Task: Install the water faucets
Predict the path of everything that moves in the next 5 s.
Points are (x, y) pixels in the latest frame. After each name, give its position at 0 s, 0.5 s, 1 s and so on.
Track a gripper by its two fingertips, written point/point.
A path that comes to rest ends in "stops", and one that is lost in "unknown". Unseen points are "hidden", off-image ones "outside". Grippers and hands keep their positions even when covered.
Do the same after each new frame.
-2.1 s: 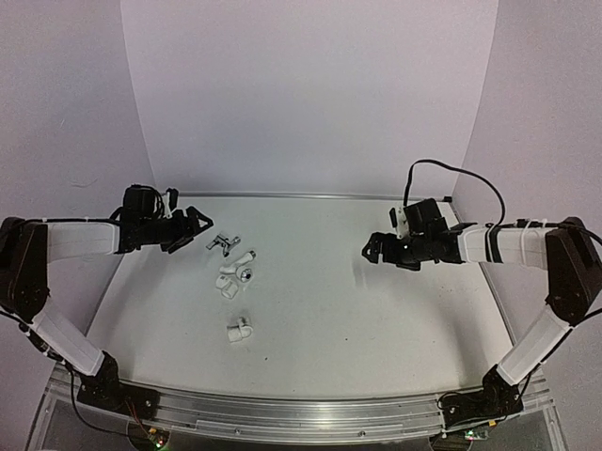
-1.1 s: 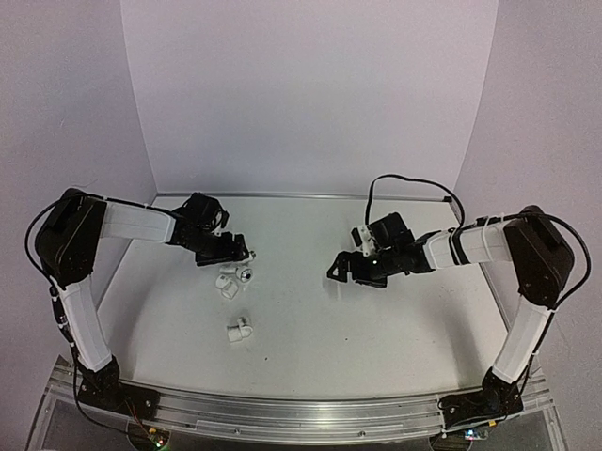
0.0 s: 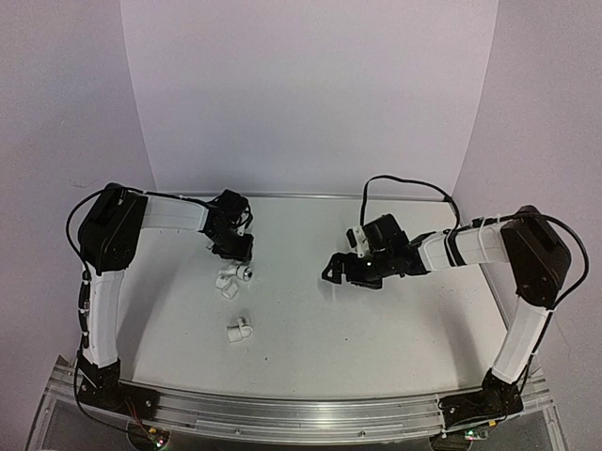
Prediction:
white plastic faucet with chrome knob: (240, 268) (243, 264) (257, 245) (273, 236) (280, 237) (286, 239) (307, 240) (304, 249) (304, 247) (304, 240) (304, 237)
left gripper: (245, 260)/(251, 257) (245, 256)/(253, 253) (253, 242)/(259, 233) (265, 240)/(269, 226) (269, 246)/(275, 224) (269, 254)/(278, 221) (270, 246)/(278, 229) (281, 259)/(285, 250) (283, 255)/(286, 249) (284, 248)/(286, 244) (285, 244)/(286, 240)
right gripper: (335, 283)/(322, 275) (333, 283)/(320, 273) (309, 293)/(291, 275) (285, 282)/(269, 257) (280, 266)/(269, 248) (282, 254)/(278, 246) (299, 253)/(301, 248) (295, 264)/(296, 259) (292, 259)/(293, 253) (290, 248)/(291, 244) (289, 251)/(289, 247)

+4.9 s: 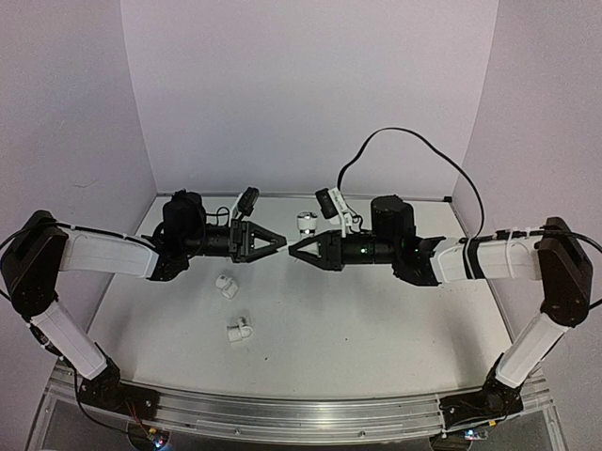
white plastic faucet with chrome knob: (304, 237) (304, 237) (308, 240) (329, 243) (340, 246) (340, 248) (339, 250) (338, 252) (338, 252) (340, 250) (345, 245)
white pipe elbow fitting: (240, 331) (240, 331) (240, 331) (240, 331) (240, 331) (240, 331) (240, 331) (240, 331) (244, 330) (261, 326) (286, 319)
left gripper: (285, 244)/(286, 240) (285, 245)/(286, 240) (285, 247)/(288, 242) (262, 261)/(274, 249) (230, 277)/(248, 269) (225, 294)/(243, 290) (232, 312)/(248, 311) (237, 323)/(252, 324) (245, 324)/(256, 323) (265, 317)/(274, 316) (292, 309)/(297, 305)
right gripper: (289, 252)/(289, 247) (289, 249)/(290, 245) (294, 251)/(295, 246) (317, 254)/(319, 249) (329, 257)/(330, 252) (330, 260)/(331, 254) (329, 262)/(330, 256) (328, 263)/(329, 257) (328, 263)/(329, 257) (330, 261)/(331, 256) (334, 256)/(336, 250)

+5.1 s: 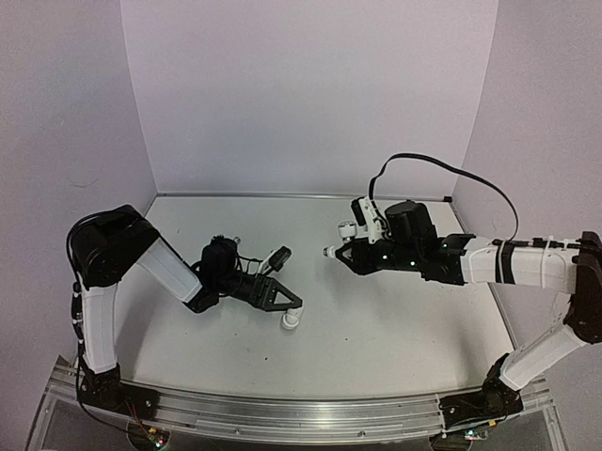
white plastic faucet with chrome knob: (346, 243) (346, 243) (346, 243) (350, 244) (359, 245) (370, 239) (384, 234) (387, 235) (388, 236) (388, 236) (370, 232)
white pipe elbow fitting: (293, 317) (293, 322) (292, 322) (290, 319) (290, 319) (290, 319) (290, 319) (290, 319) (290, 320) (285, 316) (265, 266)
left gripper: (299, 306)/(303, 302) (299, 312)/(303, 307) (293, 311)/(298, 306) (278, 302)/(286, 296) (262, 298)/(281, 289) (257, 310)/(288, 298) (266, 316)/(305, 305) (274, 322)/(308, 316) (279, 327)/(305, 323) (277, 321)/(296, 319) (260, 270)/(277, 265)
right gripper: (335, 255)/(337, 249) (335, 255)/(337, 249) (335, 255)/(337, 249) (339, 256)/(341, 250) (350, 256)/(351, 250) (362, 251)/(363, 245) (376, 246)/(378, 240) (379, 247)/(381, 241) (380, 248)/(382, 241) (379, 248)/(381, 241) (360, 243)/(363, 236)

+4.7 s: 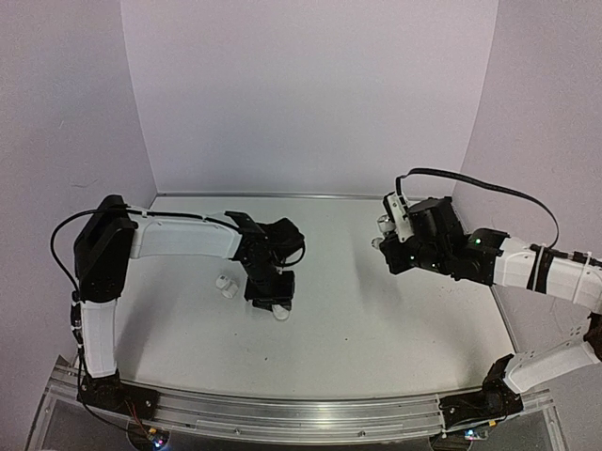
white plastic faucet with chrome knob: (388, 236) (355, 228) (326, 208) (314, 197) (309, 190) (304, 183) (304, 183) (303, 181) (302, 176) (302, 171) (303, 169)
white pipe elbow fitting: (277, 307) (254, 230) (256, 201) (258, 188) (259, 179) (260, 171) (260, 176) (258, 176) (256, 172) (254, 168) (253, 164)
left gripper: (271, 310)/(288, 308) (250, 236)/(267, 226) (252, 208)/(266, 195) (255, 196)/(266, 179) (258, 189)/(266, 169) (262, 181)/(267, 160) (263, 186)/(269, 164) (263, 186)/(268, 165) (262, 183)/(266, 162) (260, 178)/(263, 157) (258, 174)/(262, 153)
right gripper: (380, 248)/(382, 241) (343, 239)/(347, 232) (314, 220)/(320, 211) (303, 209)/(309, 199) (298, 200)/(305, 189) (293, 192)/(300, 179) (294, 191)/(300, 179) (294, 189)/(299, 176) (292, 184)/(298, 172) (290, 180)/(296, 168) (289, 177)/(295, 165)

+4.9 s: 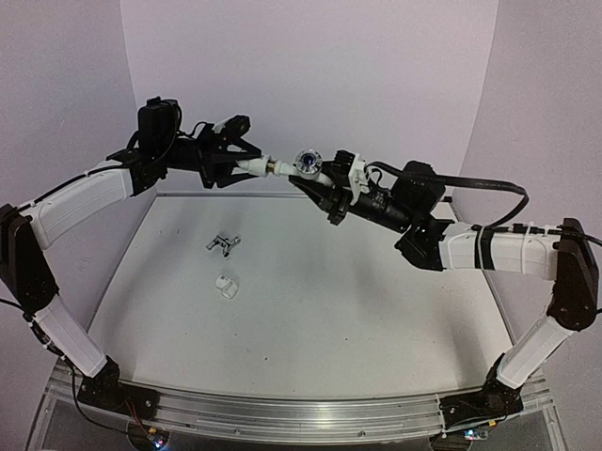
white plastic faucet with chrome knob: (303, 169) (304, 167) (302, 160) (299, 153) (296, 148) (294, 143) (290, 145) (286, 164) (286, 194) (297, 196) (310, 191)
white pipe elbow fitting: (253, 164) (254, 162) (251, 159) (247, 156) (245, 153) (243, 149) (244, 150) (250, 165) (255, 189) (265, 196) (277, 198)
left gripper: (258, 175)/(262, 153) (259, 173)/(263, 151) (256, 170)/(260, 149) (250, 167)/(256, 148) (249, 162)/(254, 148) (250, 155)/(253, 147) (255, 157)/(252, 147) (260, 175)/(253, 159) (263, 201)/(258, 184) (256, 197)/(255, 178) (245, 186)/(248, 165)
right gripper: (289, 178)/(295, 165) (288, 176)/(295, 163) (285, 171)/(292, 158) (282, 164)/(288, 151) (280, 156)/(284, 147) (278, 149)/(282, 143) (279, 146)/(279, 151) (279, 161)/(277, 174) (279, 188)/(275, 200) (289, 192)/(287, 204) (302, 191)/(301, 202)

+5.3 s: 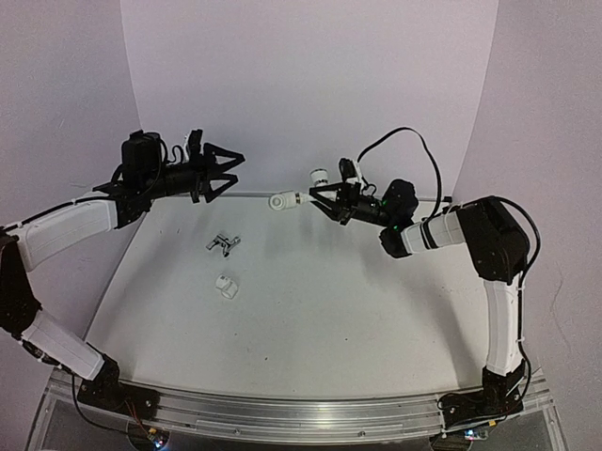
white plastic faucet with chrome knob: (318, 189) (318, 184) (313, 180) (314, 176) (311, 174) (293, 169) (289, 173) (287, 183) (289, 190) (288, 199) (303, 179)
white pipe elbow fitting: (284, 200) (283, 198) (275, 194) (274, 188) (269, 182) (253, 173) (246, 175) (243, 181) (244, 186) (244, 190) (263, 163)
left gripper: (238, 179)/(245, 158) (258, 218)/(263, 181) (276, 212)/(279, 182) (269, 193)/(277, 175) (271, 177)/(271, 173) (254, 169)/(255, 164) (239, 182)/(250, 165) (236, 188)/(248, 170) (238, 192)/(248, 175) (243, 194)/(248, 179) (220, 176)/(225, 172)
right gripper: (309, 190)/(309, 200) (309, 186)/(309, 190) (304, 182)/(304, 186) (304, 175)/(303, 180) (304, 174)/(305, 187) (312, 181)/(312, 189) (317, 213)/(330, 172) (296, 202)/(303, 168) (286, 195)/(288, 178) (284, 194)/(286, 187) (299, 173)/(300, 168)

